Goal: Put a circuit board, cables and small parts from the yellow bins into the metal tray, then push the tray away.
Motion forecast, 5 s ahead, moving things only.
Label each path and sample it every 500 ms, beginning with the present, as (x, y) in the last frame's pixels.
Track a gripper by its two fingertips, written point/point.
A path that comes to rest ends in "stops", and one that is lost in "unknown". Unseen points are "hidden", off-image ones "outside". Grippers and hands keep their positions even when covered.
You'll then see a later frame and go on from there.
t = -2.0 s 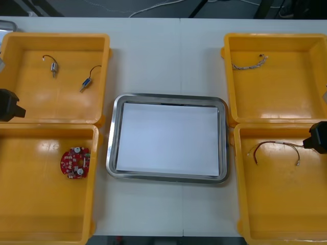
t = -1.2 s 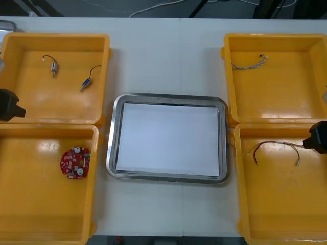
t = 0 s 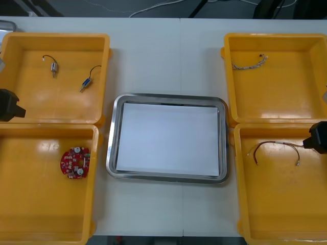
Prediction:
robot's left gripper: (23, 114)/(4, 113) (23, 114)/(4, 113) (23, 114)/(4, 113) (23, 114)/(4, 113) (25, 126)/(6, 126) (24, 135)/(3, 135) (34, 145)/(14, 150) (65, 152)/(47, 157) (66, 156)/(50, 164) (69, 155)/(54, 164) (71, 158)/(57, 168)
robot's right gripper: (305, 146)/(324, 146) (305, 146)/(324, 146) (305, 146)/(324, 146) (305, 146)/(324, 146) (303, 150)/(323, 150) (308, 148)/outside (304, 143)/(322, 151) (301, 144)/(315, 157) (296, 152)/(309, 165) (290, 155)/(303, 168) (291, 155)/(304, 168)

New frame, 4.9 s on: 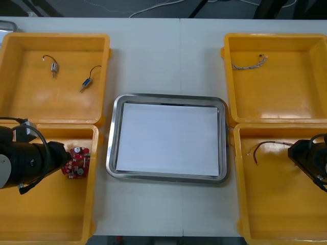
red circuit board: (76, 162) (76, 162) (76, 162) (76, 162) (76, 162) (73, 164) (68, 166) (60, 168) (37, 171) (32, 173) (32, 174)
red, black and yellow wire harness: (281, 148) (281, 148) (280, 149) (280, 154) (280, 159) (281, 166) (283, 175) (284, 182) stops
robot's left gripper: (70, 157)/(55, 167) (71, 158)/(59, 171) (75, 161)/(66, 177) (78, 164)/(70, 181) (83, 165)/(75, 181) (82, 170)/(77, 182) (80, 174)/(78, 178) (59, 178)/(56, 182) (31, 180)/(27, 184) (31, 181)/(22, 189) (21, 184)/(4, 198)
robot's right gripper: (291, 155)/(304, 168) (293, 157)/(305, 170) (296, 161)/(297, 162) (298, 162)/(299, 163) (297, 168)/(298, 168) (308, 193)/(308, 193) (302, 192)/(320, 207) (298, 184)/(319, 192) (293, 180)/(310, 175) (294, 178)/(309, 170) (289, 180)/(302, 172)

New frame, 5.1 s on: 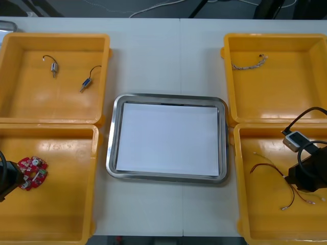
red circuit board: (32, 174) (32, 174) (32, 174) (32, 174) (35, 170) (34, 172) (28, 162) (23, 151) (41, 142) (68, 134) (100, 127)
red, black and yellow wire harness: (284, 182) (284, 182) (284, 182) (284, 182) (286, 181) (291, 180) (299, 167) (307, 154) (298, 145) (286, 139) (279, 142)
robot's left gripper: (21, 183)/(4, 197) (36, 166)/(21, 182) (44, 158)/(33, 173) (49, 162)/(37, 176) (47, 167)/(45, 169) (45, 170)/(43, 172) (36, 163)/(33, 165) (31, 157)/(28, 159) (46, 147)/(43, 148) (76, 142)/(73, 143) (111, 134)/(108, 135)
robot's right gripper: (287, 180)/(300, 172) (285, 183)/(298, 175) (285, 185)/(298, 177) (282, 185)/(295, 178) (288, 181)/(289, 181) (296, 180)/(296, 179) (318, 167)/(318, 167) (323, 152)/(324, 152) (312, 134)/(313, 134) (296, 141)/(296, 141) (290, 144)/(291, 144)

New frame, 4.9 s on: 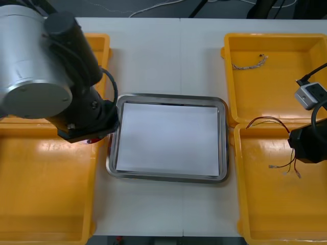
red circuit board: (93, 126) (127, 132) hidden hidden hidden hidden (133, 151) stops
red, black and yellow wire harness: (279, 142) (279, 142) (279, 142) (279, 142) (279, 142) (279, 142) (279, 142) (279, 143) (267, 158) (237, 158) (208, 155)
robot's left gripper: (102, 134)/(99, 135) (137, 141)/(134, 142) (147, 148)/(144, 149) (145, 151)/(142, 151) (144, 157)/(142, 158) (145, 158)/(137, 159) (147, 158)/(130, 159) (141, 125)/(122, 130) (101, 92)/(82, 95) (56, 86)/(38, 86) (41, 87)/(22, 88)
robot's right gripper: (290, 144)/(291, 144) (291, 144)/(291, 143) (291, 144)/(291, 143) (291, 143)/(291, 143) (291, 143)/(291, 143) (291, 143)/(291, 143) (291, 143)/(291, 143) (290, 144)/(291, 143) (276, 158)/(276, 158) (242, 157)/(242, 157) (212, 152)/(212, 152)

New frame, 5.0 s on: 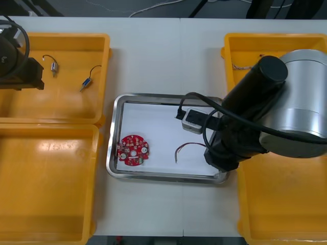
red, black and yellow wire harness: (208, 155) (195, 154) (189, 162) (188, 160) stops
small blue solenoid with lead: (87, 82) (87, 82) (87, 82) (87, 82) (87, 82) (86, 81) (85, 80) (79, 76) (66, 69) (69, 65) (84, 76)
robot's left gripper: (41, 87)/(22, 88) (40, 77)/(21, 79) (45, 75)/(27, 77) (64, 79)/(49, 76) (84, 80)/(71, 78) (94, 82)/(81, 78) (87, 84)/(82, 82) (86, 83)/(82, 82) (72, 74)/(67, 73) (61, 54)/(56, 52) (91, 81)/(85, 82)
robot's right gripper: (212, 152)/(212, 152) (196, 149)/(196, 149) (189, 159)/(189, 159) (188, 162)/(190, 155) (190, 164)/(193, 148) (203, 150)/(208, 133) (220, 132)/(231, 118) (246, 111)/(262, 104) (285, 106)/(303, 104) (298, 103)/(318, 102) (294, 91)/(313, 91)

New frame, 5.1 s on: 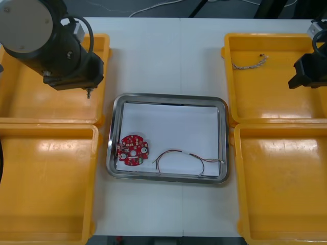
small blue solenoid with lead: (89, 82) (107, 101) (126, 103) (131, 109) (133, 113) (133, 116) stops
grey twisted cable: (252, 64) (252, 64) (252, 64) (252, 64) (252, 64) (252, 64) (252, 65) (251, 66) (250, 67) (250, 71) (250, 76)
robot's left gripper: (95, 87)/(89, 88) (111, 107)/(105, 107) (131, 107)/(125, 107) (136, 112)/(130, 112) (137, 118)/(132, 118) (137, 119)/(130, 118) (141, 121)/(126, 120) (142, 115)/(125, 113) (123, 91)/(104, 91) (79, 67)/(60, 70) (50, 62)/(31, 65)
robot's right gripper: (290, 86)/(309, 86) (284, 65)/(303, 65) (277, 57)/(294, 57) (269, 55)/(284, 58) (257, 55)/(271, 61) (258, 60)/(270, 68) (260, 59)/(271, 67) (254, 59)/(266, 67) (258, 64)/(258, 64) (255, 67)/(256, 67) (255, 72)/(255, 72)

